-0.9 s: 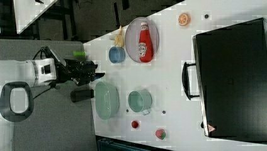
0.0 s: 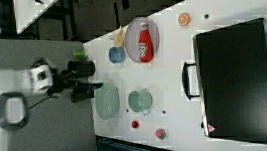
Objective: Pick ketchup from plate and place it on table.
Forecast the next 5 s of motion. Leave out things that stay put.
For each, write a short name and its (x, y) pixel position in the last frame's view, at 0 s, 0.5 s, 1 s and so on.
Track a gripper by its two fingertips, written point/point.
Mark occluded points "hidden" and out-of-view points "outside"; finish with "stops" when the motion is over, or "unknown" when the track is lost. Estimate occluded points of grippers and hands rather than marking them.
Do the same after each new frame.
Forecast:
red ketchup bottle: (145, 44) (145, 44) (145, 44) (145, 44) (145, 44) (143, 42) (141, 41) (134, 42) (127, 44) (126, 56) (131, 67)
black robot gripper: (102, 84)/(94, 83) (136, 78)/(128, 77) (137, 66)/(130, 65) (142, 56)/(134, 55) (150, 53)/(141, 52) (149, 50)/(140, 50) (148, 48)/(138, 48) (141, 49)/(131, 49) (135, 53)/(124, 53) (133, 67)/(122, 67) (137, 80)/(126, 81)

